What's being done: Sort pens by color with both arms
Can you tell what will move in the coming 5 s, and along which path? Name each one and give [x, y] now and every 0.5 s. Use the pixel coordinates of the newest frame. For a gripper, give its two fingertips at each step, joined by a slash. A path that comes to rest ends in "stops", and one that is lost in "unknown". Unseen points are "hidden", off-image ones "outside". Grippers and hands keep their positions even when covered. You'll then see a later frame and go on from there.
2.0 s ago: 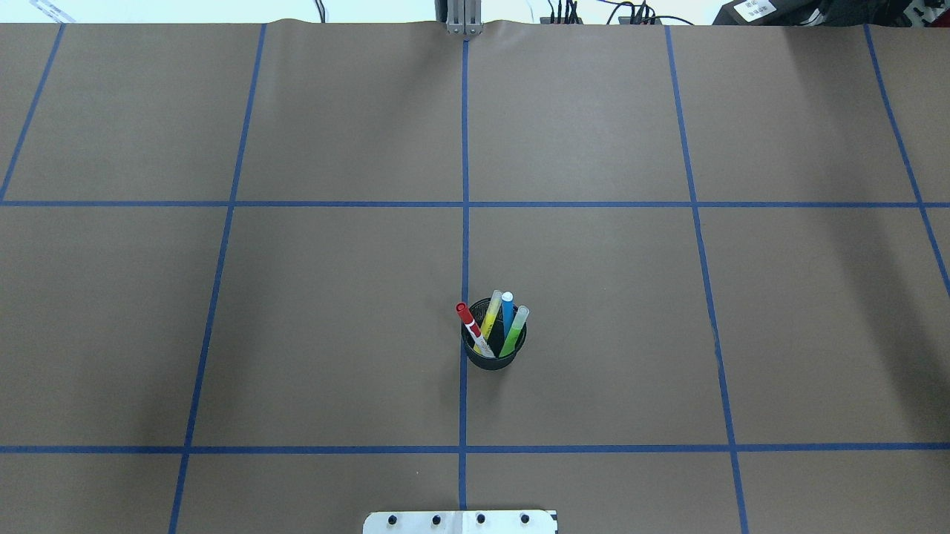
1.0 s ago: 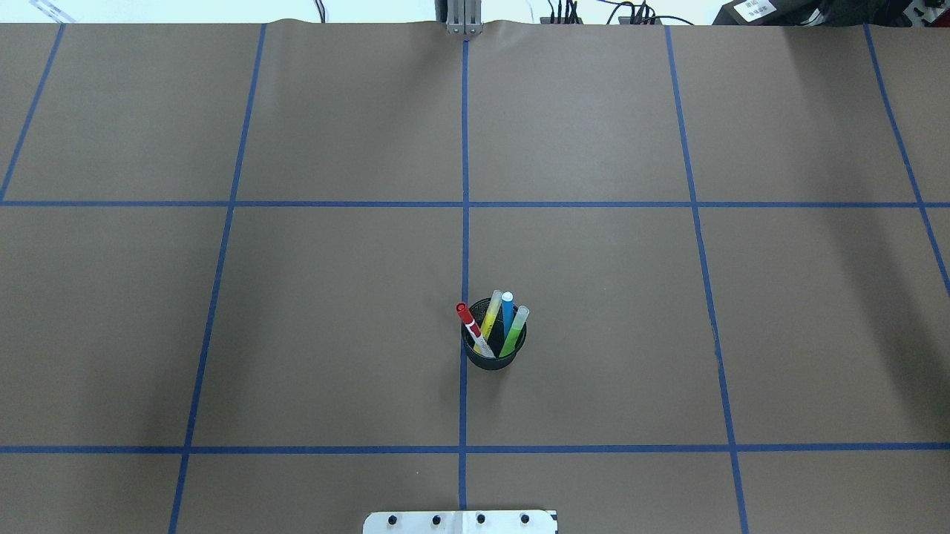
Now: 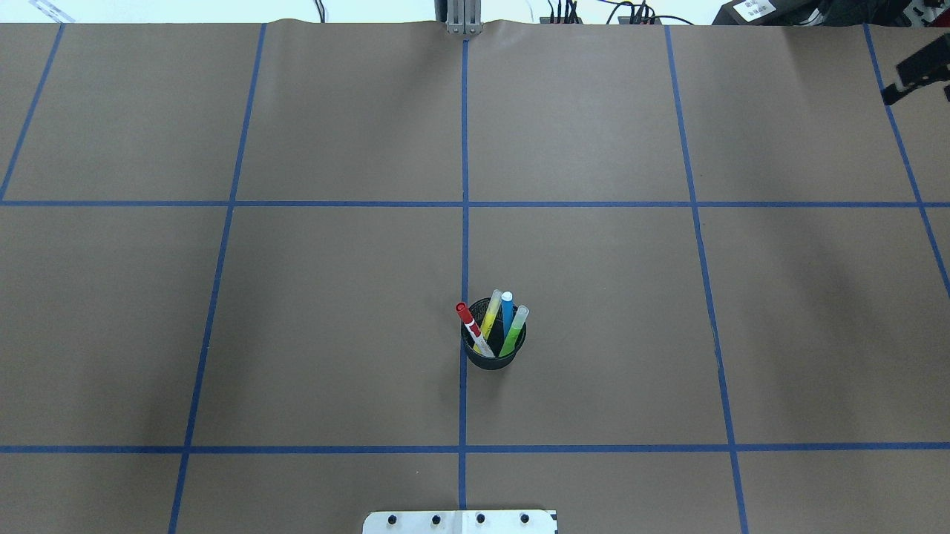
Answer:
robot's right gripper: [827, 96]/[885, 93] [746, 103]/[803, 92] [657, 135]/[710, 115] [589, 182]/[632, 150] [534, 218]/[572, 175] [490, 229]/[526, 186] [487, 257]/[520, 216] [486, 283]/[515, 245] [491, 291]/[517, 258] [494, 292]/[516, 264] [498, 301]/[518, 275]

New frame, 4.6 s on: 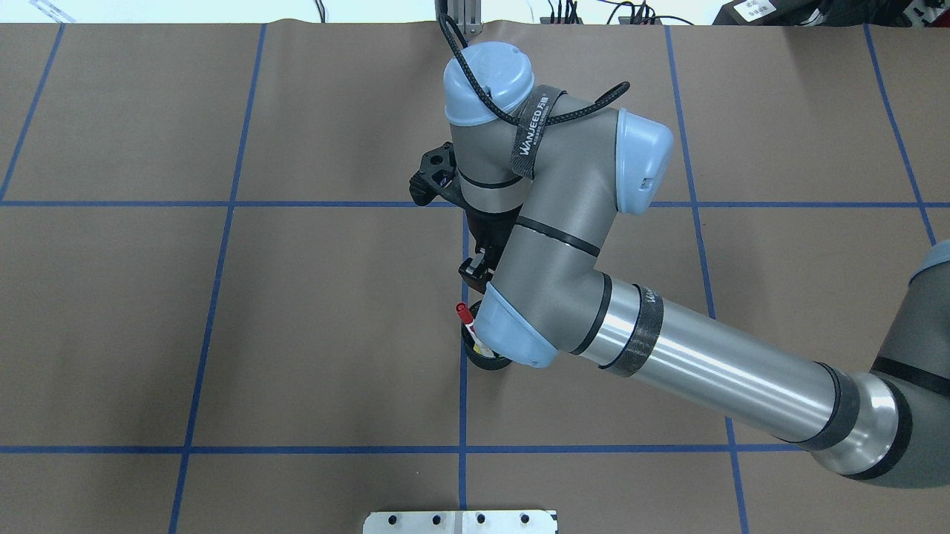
robot's right gripper: [494, 294]/[516, 265] [498, 302]/[518, 276] [497, 310]/[515, 285] [499, 309]/[512, 290] [499, 309]/[512, 291] [502, 310]/[513, 294] [500, 313]/[512, 297] [502, 313]/[510, 302] [502, 313]/[508, 304] [499, 312]/[506, 303] [496, 300]/[503, 290]

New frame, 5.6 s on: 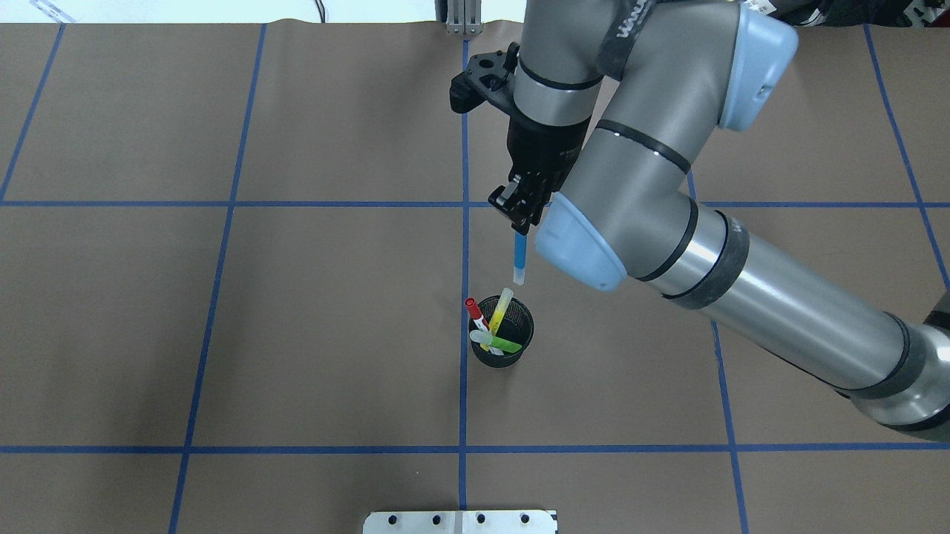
blue pen: [520, 254] [533, 214] [534, 181] [532, 160] [529, 138] [528, 150] [533, 174] [545, 200] [552, 223] stops
robot's left gripper: outside outside outside outside outside outside outside outside outside outside/[30, 125] [157, 143]/[213, 138]
robot's right gripper: [520, 229]/[529, 222] [545, 192]/[555, 186] [538, 156]/[549, 152] [545, 99]/[555, 95] [534, 110]/[545, 106] [527, 141]/[537, 137] [518, 150]/[539, 142] [509, 160]/[561, 141] [544, 169]/[602, 152] [618, 135]/[677, 119] [672, 124]/[732, 110]

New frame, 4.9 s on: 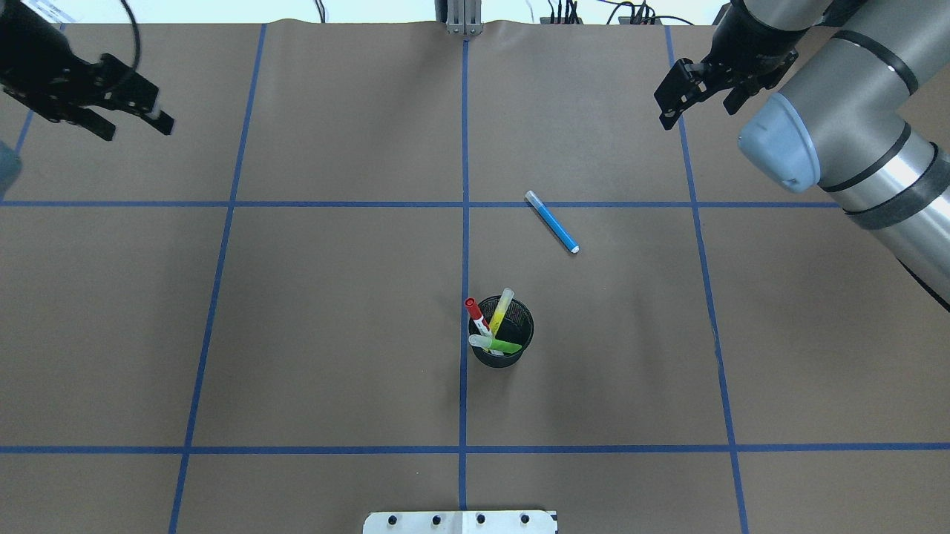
robot's left gripper: [112, 134]/[167, 130] [269, 181]/[328, 176] [359, 218]/[419, 216] [402, 279]/[462, 280] [434, 300]/[489, 303] [445, 296]/[494, 298] [448, 297]/[491, 300] [454, 301]/[487, 302] [457, 303]/[484, 305] [461, 307]/[480, 308] [467, 310]/[480, 311]

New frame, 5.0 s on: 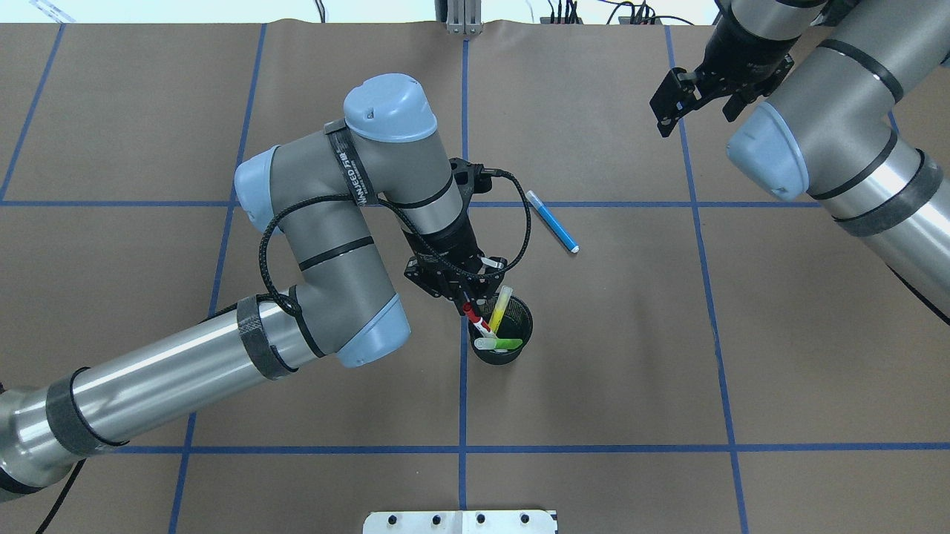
red and white marker: [481, 328] [487, 325] [493, 317] [482, 276] [478, 238] [476, 200] [478, 166] [490, 168] [493, 170] [494, 206] [496, 242]
green highlighter: [499, 344] [508, 344] [522, 331] [498, 332] stops
robot's left gripper: [467, 310]/[480, 311] [476, 312]/[488, 313] [478, 301]/[490, 301] [463, 254]/[475, 254] [451, 214]/[463, 212] [446, 178]/[458, 174] [468, 163]/[480, 160] [484, 167]/[496, 165] [488, 157]/[499, 155] [497, 178]/[508, 176] [498, 188]/[517, 186]

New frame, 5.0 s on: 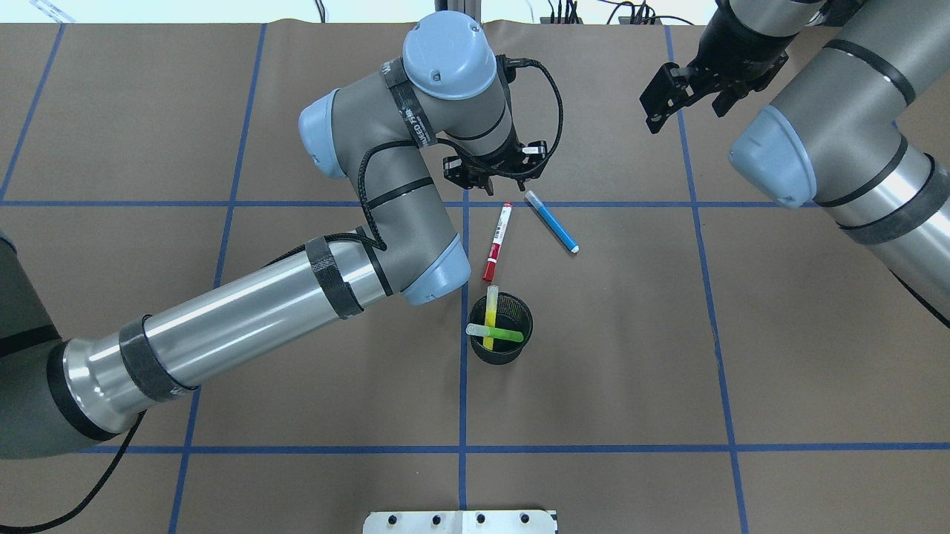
robot's left gripper: [497, 188]/[517, 186] [481, 179]/[515, 176] [402, 162]/[434, 160] [328, 160]/[359, 160] [298, 157]/[329, 158] [273, 145]/[304, 146] [226, 126]/[255, 129] [208, 114]/[237, 119] [202, 109]/[230, 114] stops
robot's right gripper: [652, 128]/[713, 113] [636, 128]/[697, 114] [573, 140]/[638, 135] [513, 168]/[579, 176] [462, 202]/[526, 221] [445, 227]/[503, 260] [461, 257]/[508, 300] [462, 295]/[502, 341] [459, 312]/[491, 355] [460, 314]/[490, 353] [465, 321]/[492, 357]

